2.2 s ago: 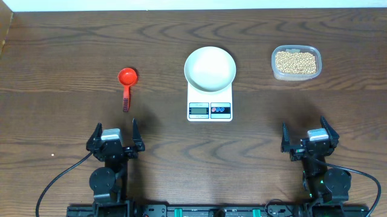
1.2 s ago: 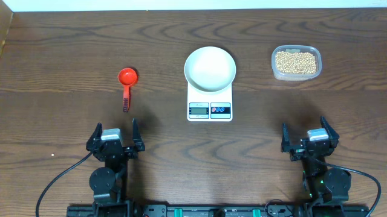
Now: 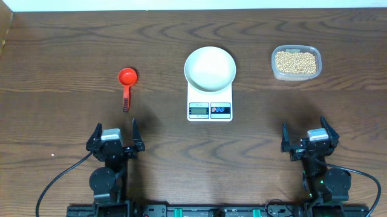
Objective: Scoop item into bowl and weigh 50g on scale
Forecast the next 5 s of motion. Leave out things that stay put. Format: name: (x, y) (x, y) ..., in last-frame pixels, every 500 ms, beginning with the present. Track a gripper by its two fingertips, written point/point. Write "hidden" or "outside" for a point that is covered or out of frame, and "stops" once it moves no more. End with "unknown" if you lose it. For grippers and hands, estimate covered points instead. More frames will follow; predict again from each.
robot's left gripper: (102, 124)/(134, 121) (102, 124)/(134, 121) (103, 124)/(135, 122) (108, 122)/(140, 123) (110, 102)/(142, 107) (114, 91)/(145, 95) (113, 78)/(144, 83) (112, 65)/(143, 69) (104, 58)/(132, 59) (106, 63)/(132, 64) (114, 70)/(131, 71)

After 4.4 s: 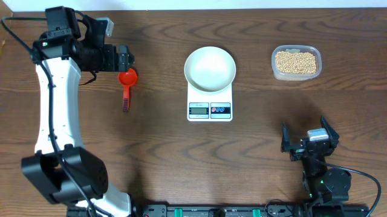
red measuring scoop: (127, 85) (127, 85) (127, 85) (128, 84) (130, 79) (143, 53) (176, 33) (208, 37) (210, 32) (214, 29) (220, 36)
robot's left gripper: (105, 59)/(132, 60) (113, 70)/(130, 71) (116, 78)/(131, 78) (119, 78)/(127, 78) (123, 79)/(124, 79) (111, 34)/(111, 33) (173, 38)/(173, 37) (196, 36)/(197, 35) (199, 29)/(199, 28) (202, 30)/(202, 29) (213, 44)/(214, 43)
robot's right gripper: (284, 123)/(319, 118) (284, 123)/(319, 118) (284, 123)/(319, 118) (284, 123)/(319, 118) (284, 123)/(319, 118) (284, 123)/(319, 118) (284, 123)/(320, 117) (275, 124)/(311, 110) (263, 99)/(294, 72) (250, 62)/(267, 42) (240, 54)/(249, 46)

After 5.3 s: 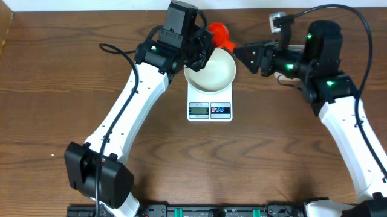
red measuring scoop: (224, 40) (225, 42) (226, 43) (226, 44) (233, 45) (247, 47) (260, 48) (272, 48) (280, 49) stops
robot's left gripper: (214, 45)/(214, 44) (214, 49)/(214, 48) (214, 50)/(214, 48) (214, 50)/(215, 48) (205, 70)/(216, 42) (184, 61)/(208, 44) (179, 64)/(199, 64) (194, 94)/(207, 96) (204, 106)/(215, 109) (209, 107)/(210, 107) (211, 103)/(212, 103)
robot's right gripper: (233, 51)/(243, 48) (231, 48)/(238, 48) (231, 49)/(234, 49) (232, 50)/(232, 50) (237, 52)/(237, 52) (262, 49)/(262, 49) (283, 52)/(283, 52) stops

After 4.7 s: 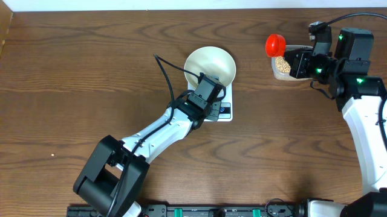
robot's left gripper: (209, 103)/(210, 103) (213, 103)/(214, 103) (214, 105)/(215, 105) (214, 107)/(215, 108) (214, 104)/(215, 104) (214, 103)/(215, 103) (213, 109)/(214, 109) (214, 105)/(215, 106) (214, 107)/(215, 107) (210, 109)/(211, 109) (187, 93)/(188, 94)

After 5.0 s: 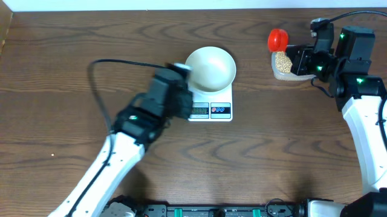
red measuring scoop: (284, 45) (290, 36) (295, 34) (301, 29) (302, 28) (302, 29) (302, 30) (301, 31) stops
robot's left gripper: (187, 93)/(188, 94) (158, 90)/(159, 90) (173, 105)/(174, 106) (179, 113)/(180, 114) (184, 119)/(185, 119) (178, 130)/(179, 131) (182, 123)/(183, 124) (170, 118)/(195, 129) stops
robot's right gripper: (287, 49)/(287, 49) (292, 42)/(292, 42) (294, 43)/(294, 43) (302, 35)/(302, 35) (303, 34)/(303, 34) (302, 35)/(302, 35) (302, 36)/(302, 36) (302, 37)/(302, 37) stops

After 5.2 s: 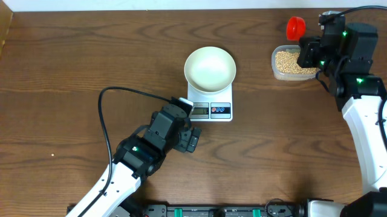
red measuring scoop: (301, 34) (299, 36) (306, 37) (314, 37) (318, 40) (314, 50) (310, 59) (309, 60) stops
robot's right gripper: (301, 40)/(301, 40) (299, 42)/(299, 42) (301, 49)/(301, 49) (322, 40)/(322, 40) (316, 46)/(316, 46) (309, 55)/(309, 55) (309, 60)/(309, 60) (308, 61)/(308, 61) (308, 62)/(308, 62) stops

